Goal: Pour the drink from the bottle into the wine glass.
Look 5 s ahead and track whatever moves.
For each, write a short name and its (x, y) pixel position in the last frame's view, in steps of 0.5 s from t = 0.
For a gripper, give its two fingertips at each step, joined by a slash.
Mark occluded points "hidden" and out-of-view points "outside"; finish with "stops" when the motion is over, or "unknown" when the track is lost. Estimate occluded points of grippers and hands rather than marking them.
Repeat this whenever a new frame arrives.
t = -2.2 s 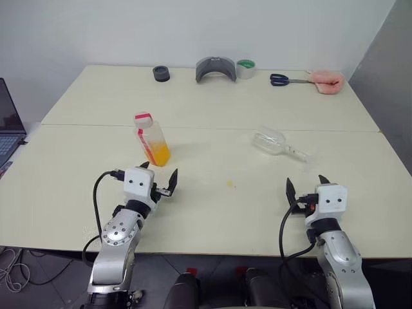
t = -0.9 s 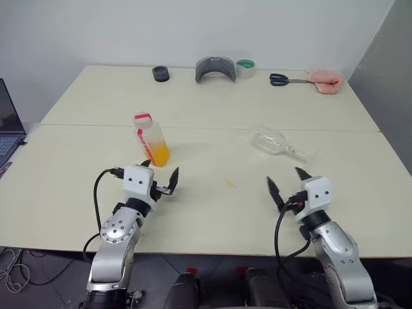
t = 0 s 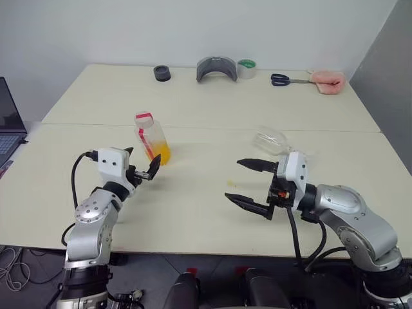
clear bottle with orange drink: (153, 141) (153, 141) (153, 141) (152, 141) (154, 139) (166, 139) (187, 147) (209, 156) (227, 163) stops
bottle cap with red stripe: (144, 120) (144, 120) (144, 120) (144, 119) (147, 118) (156, 118) (180, 127) (206, 136) (227, 144) stops
left gripper: (133, 147)/(160, 154) (136, 135)/(164, 141) (140, 124)/(168, 130) (142, 124)/(168, 130) (145, 124)/(166, 128) (156, 122)/(177, 127) (182, 132)/(198, 140) (210, 144)/(219, 155) (232, 153)/(236, 167) (232, 152)/(236, 166) (234, 152)/(239, 166)
right gripper: (225, 194)/(236, 162) (221, 191)/(234, 159) (219, 189)/(232, 157) (219, 190)/(231, 157) (220, 190)/(232, 157) (220, 189)/(233, 156) (221, 175)/(237, 146) (219, 162)/(240, 136) (216, 150)/(240, 128) (210, 146)/(231, 127) (214, 150)/(222, 134)

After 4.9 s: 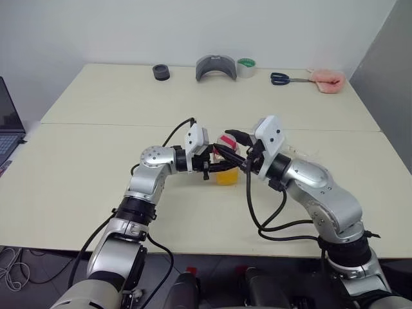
left gripper: (232, 151)/(237, 165) (233, 150)/(239, 164) (233, 149)/(239, 162) (233, 147)/(239, 160) (234, 148)/(239, 162) (235, 149)/(240, 163) (236, 145)/(241, 159) stops
right gripper: (213, 144)/(225, 131) (214, 148)/(227, 131) (214, 145)/(234, 127) (214, 142)/(241, 124) (214, 145)/(231, 127) (217, 149)/(227, 130) (227, 147)/(243, 120) (216, 140)/(242, 120) (216, 139)/(236, 121) (216, 141)/(227, 123) (220, 147)/(227, 124)

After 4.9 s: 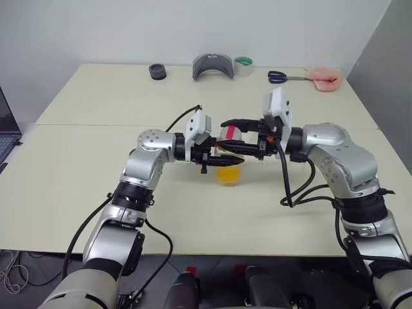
right gripper: (216, 143)/(220, 125) (217, 146)/(231, 120) (213, 145)/(235, 115) (215, 142)/(237, 115) (219, 142)/(241, 115) (221, 143)/(243, 116) (224, 145)/(245, 117) (225, 146)/(246, 118) (226, 146)/(247, 119) (229, 146)/(250, 118) (228, 156)/(247, 126)

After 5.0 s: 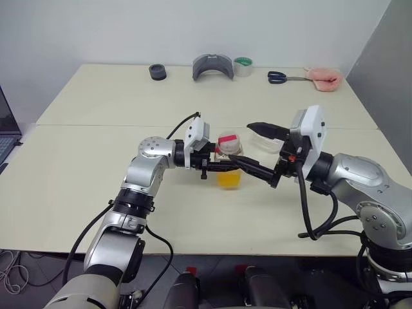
clear bottle with orange drink: (229, 162) (230, 162) (230, 162) (230, 162) (230, 162) (230, 162) (230, 162) (225, 160) (194, 134) (142, 120) (133, 127)
bottle cap with red stripe: (229, 141) (230, 141) (230, 141) (230, 141) (230, 141) (231, 137) (256, 129) (301, 178) hidden hidden hidden
left gripper: (240, 151)/(244, 165) (241, 151)/(245, 165) (241, 151)/(245, 165) (241, 151)/(245, 165) (241, 151)/(245, 165) (242, 151)/(246, 165) (242, 151)/(247, 165) (237, 148)/(241, 162) (194, 121)/(208, 130) (131, 106)/(153, 109) (126, 115)/(148, 118)
right gripper: (228, 156)/(247, 126) (226, 154)/(244, 126) (223, 148)/(243, 121) (219, 152)/(237, 125) (217, 151)/(233, 126) (220, 140)/(231, 126) (245, 133)/(257, 118) (287, 177)/(302, 170) (262, 176)/(279, 156) (203, 167)/(219, 142) (187, 163)/(205, 138)

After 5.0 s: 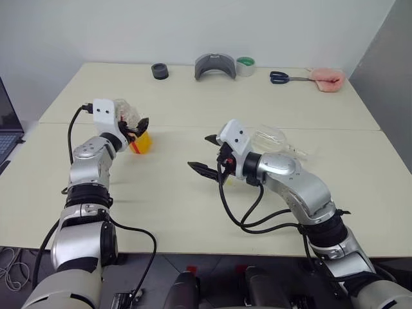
clear wine glass: (281, 145) (281, 145) (281, 145) (281, 145) (281, 145) (279, 140) (269, 132) (251, 125) (250, 132) (226, 132) (207, 132)
left gripper: (126, 115)/(148, 118) (124, 134)/(153, 139) (124, 149)/(151, 153) (190, 159)/(206, 180) (219, 157)/(230, 183) (225, 160)/(236, 185) (215, 159)/(228, 183) (196, 160)/(211, 181) (190, 161)/(205, 182) (173, 150)/(191, 169) (156, 142)/(177, 160)
right gripper: (187, 163)/(205, 138) (189, 167)/(206, 142) (211, 180)/(228, 155) (263, 166)/(279, 141) (289, 161)/(301, 137) (291, 151)/(295, 142) (276, 144)/(278, 139) (249, 139)/(253, 136) (242, 146)/(247, 144) (216, 146)/(221, 144) (202, 145)/(206, 144)

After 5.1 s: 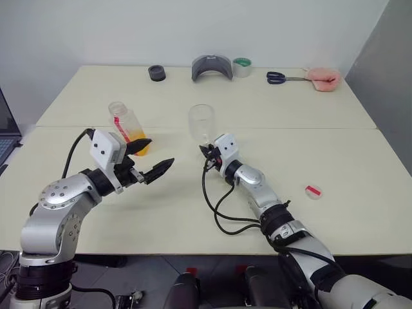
clear bottle with orange drink: (131, 128) (131, 128) (131, 128) (131, 128) (131, 128) (131, 128) (131, 128) (131, 128) (134, 126) (149, 114) (162, 105)
left gripper: (153, 140)/(174, 158) (152, 131)/(175, 150) (155, 127)/(178, 147) (155, 134)/(179, 151) (128, 153)/(155, 162) (115, 150)/(142, 157) (116, 137)/(142, 145) (118, 127)/(144, 135) (123, 122)/(149, 129) (139, 112)/(161, 119) (152, 104)/(171, 111)
right gripper: (200, 145)/(204, 144) (200, 145)/(207, 141) (195, 150)/(213, 139) (204, 165)/(221, 150) (218, 186)/(233, 164) (216, 192)/(230, 165) (212, 195)/(225, 165) (208, 195)/(221, 164) (208, 187)/(222, 157) (216, 169)/(234, 142) (221, 155)/(243, 129)

